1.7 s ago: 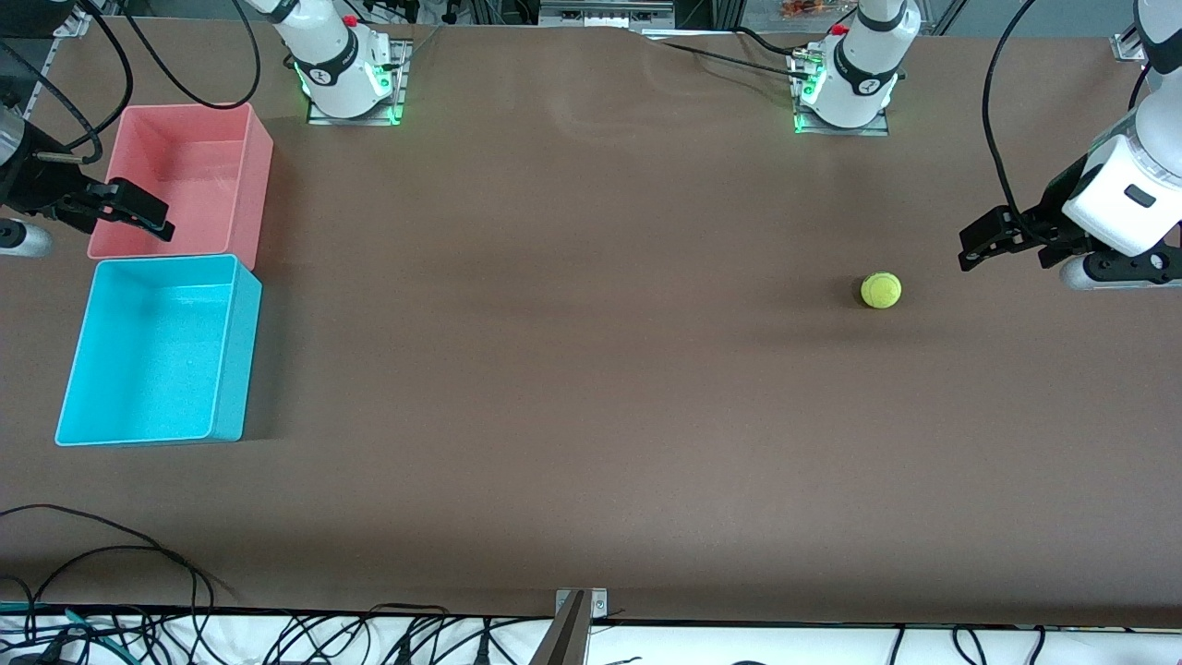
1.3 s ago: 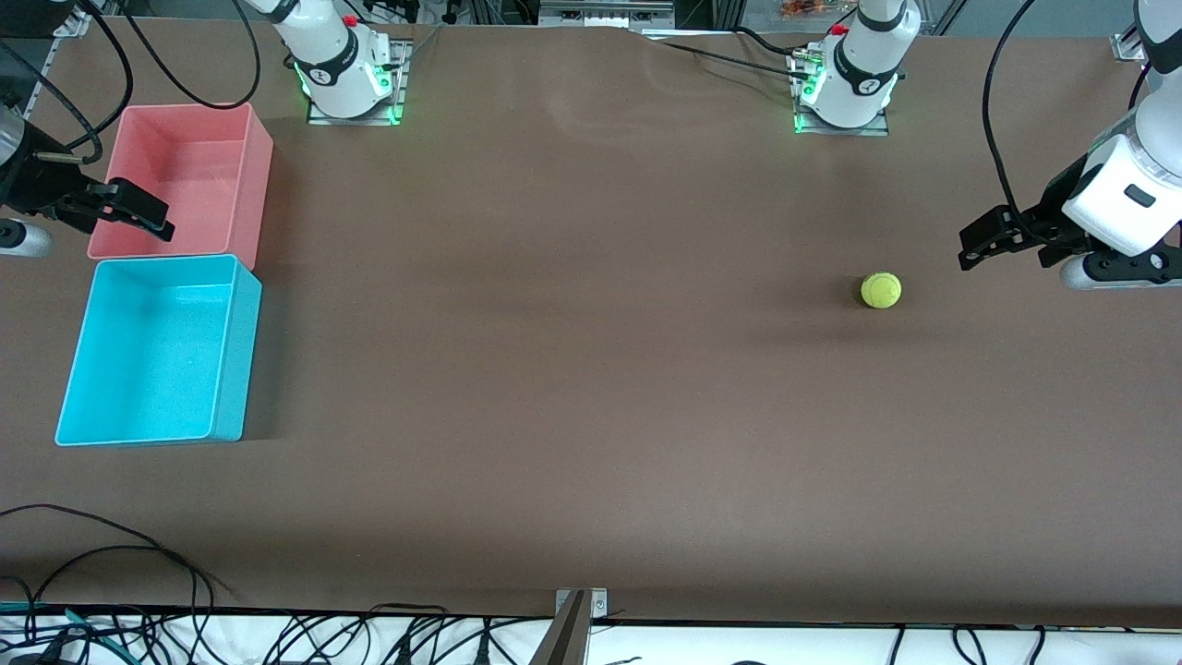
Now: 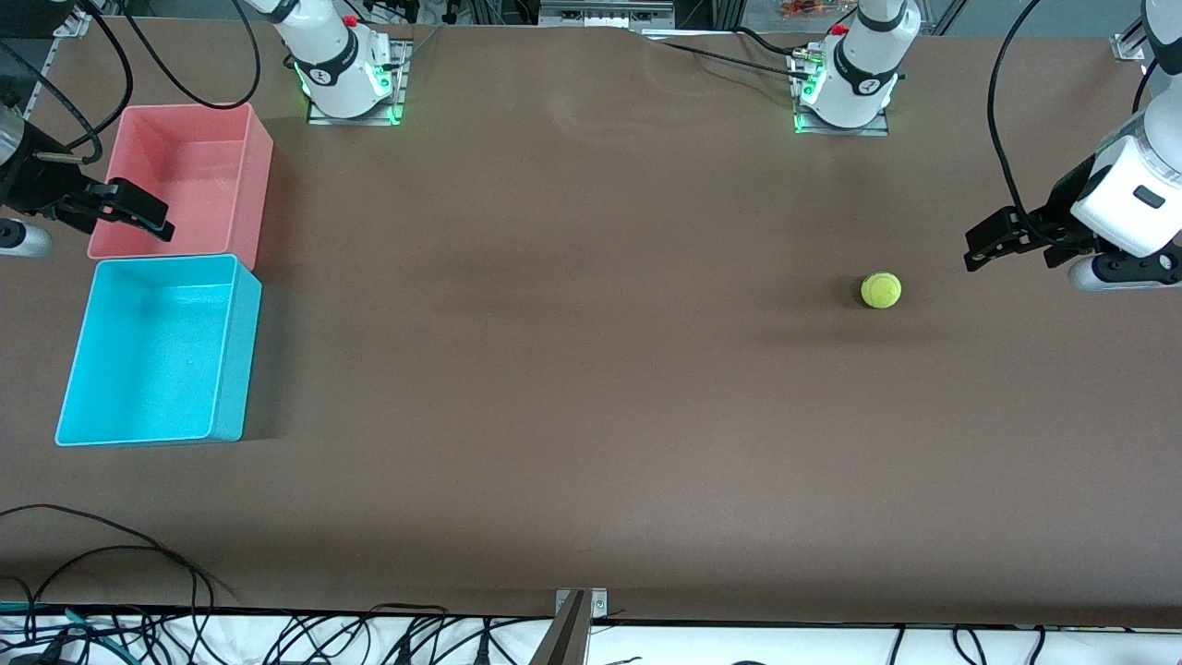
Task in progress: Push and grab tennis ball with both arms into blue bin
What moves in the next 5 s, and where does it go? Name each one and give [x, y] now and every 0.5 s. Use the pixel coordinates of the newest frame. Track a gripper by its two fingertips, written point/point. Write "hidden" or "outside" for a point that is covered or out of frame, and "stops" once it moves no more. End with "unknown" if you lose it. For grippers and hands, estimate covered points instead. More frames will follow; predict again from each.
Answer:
robot's left gripper: [971, 262]/[1043, 259] [971, 262]/[1043, 259] [971, 262]/[1043, 259] [971, 261]/[1043, 258] [980, 252]/[1019, 257] [1023, 260]/[1024, 260] [1023, 283]/[1023, 284] [998, 295]/[998, 296] [962, 291]/[962, 292] [967, 296]/[967, 296] [931, 295]/[931, 295]

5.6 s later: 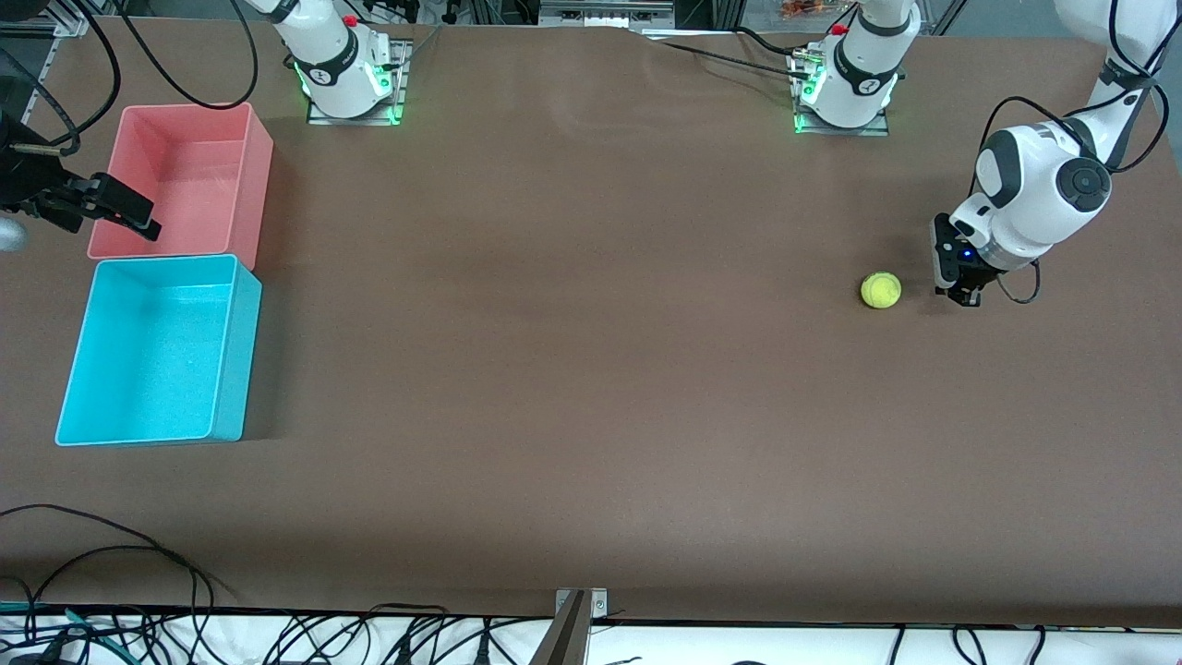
yellow tennis ball: [881, 290] [871, 290] [834, 292] [726, 297] [615, 294] [512, 289] [427, 281] [366, 269] [325, 260] [298, 257] [290, 259]
robot's left gripper: [942, 292]/[942, 292] [936, 291]/[936, 292] [870, 290]/[870, 290] [806, 279]/[806, 279] [866, 289]/[866, 289] [915, 303]/[915, 303] [927, 311]/[940, 316] [931, 316]/[974, 329] [900, 313]/[963, 320] [952, 302]/[1018, 300] [935, 293]/[1005, 297]
robot's right gripper: [82, 227]/[153, 234] [83, 227]/[154, 234] [86, 229]/[157, 236] [89, 232]/[159, 239] [108, 242]/[179, 247] [126, 267]/[195, 271] [181, 258]/[247, 259] [243, 249]/[299, 252] [257, 232]/[310, 237] [267, 238]/[316, 244] [263, 251]/[311, 257]

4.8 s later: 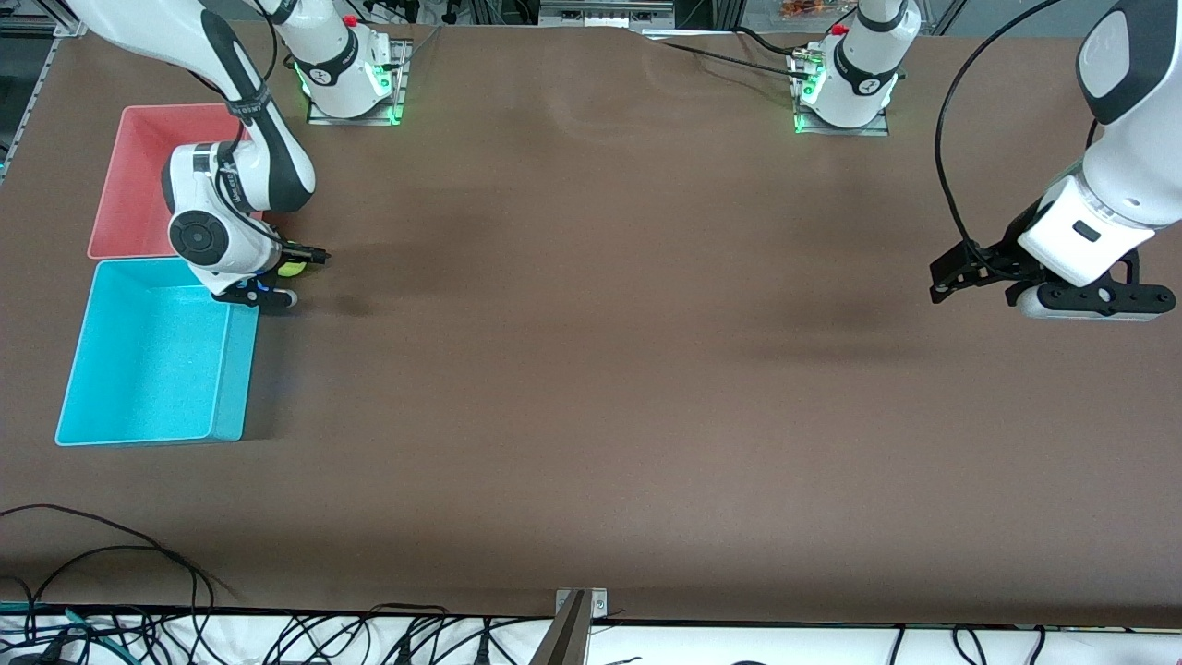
yellow tennis ball: [290, 259] [290, 259] [290, 260] [261, 272] [207, 280] [197, 283] [205, 287] [214, 288] [217, 293] [224, 294] [227, 294]
robot's left gripper: [938, 295]/[1007, 297] [952, 287]/[1022, 288] [965, 287]/[1039, 287] [964, 286]/[1038, 286] [964, 286]/[1038, 286] [964, 286]/[1038, 286] [959, 283]/[1033, 284] [957, 280]/[1032, 282] [954, 279]/[1029, 282] [958, 276]/[1035, 280] [962, 265]/[1041, 270]
robot's right gripper: [264, 251]/[312, 256] [265, 253]/[311, 258] [273, 259]/[306, 263] [255, 261]/[292, 265] [182, 282]/[223, 279] [173, 283]/[207, 275] [190, 290]/[219, 280] [203, 290]/[229, 279] [200, 289]/[228, 278] [177, 293]/[213, 276] [124, 302]/[169, 288]

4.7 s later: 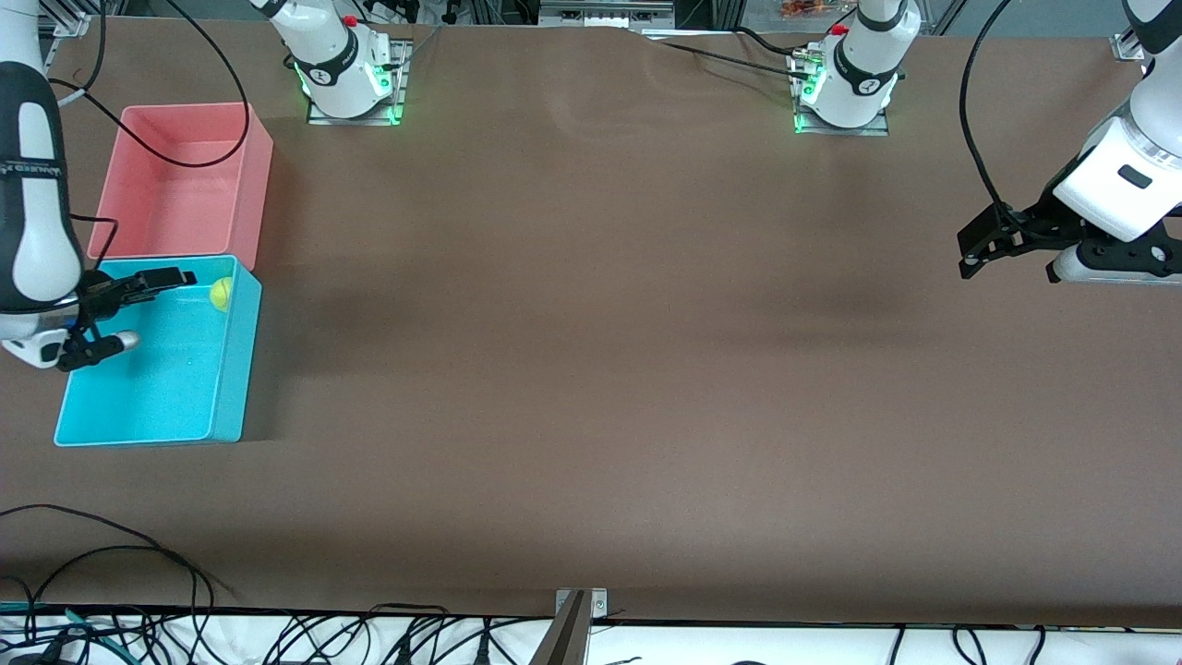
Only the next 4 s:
robot's right gripper: [155, 293]/[194, 278] [99, 309]/[151, 297] [44, 292]/[112, 289] outside/[74, 267] [68, 252]/[139, 257] [116, 245]/[183, 248] [105, 229]/[174, 231] [98, 217]/[168, 220] [94, 215]/[165, 218]

